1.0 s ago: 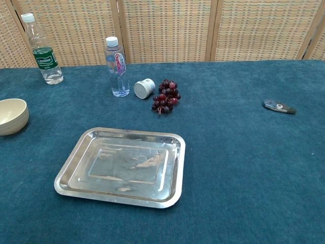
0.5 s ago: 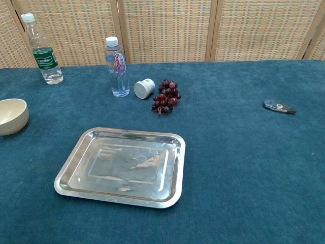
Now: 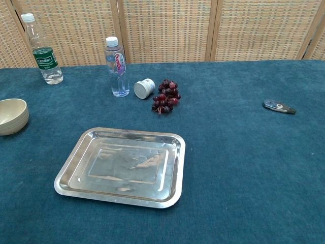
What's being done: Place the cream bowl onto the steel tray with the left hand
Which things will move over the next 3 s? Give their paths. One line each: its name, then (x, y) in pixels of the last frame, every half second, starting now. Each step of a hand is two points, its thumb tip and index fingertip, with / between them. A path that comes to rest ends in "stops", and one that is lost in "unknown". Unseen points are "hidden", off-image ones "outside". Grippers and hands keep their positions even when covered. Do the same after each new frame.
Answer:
cream bowl: (7, 117) (7, 117) (8, 106) (40, 102) (103, 140) (128, 164) (127, 164)
silver and black robot hand: outside outside outside (30, 125)/(28, 117) (83, 163)/(89, 152) (90, 175)/(115, 144) (40, 137)/(72, 69)

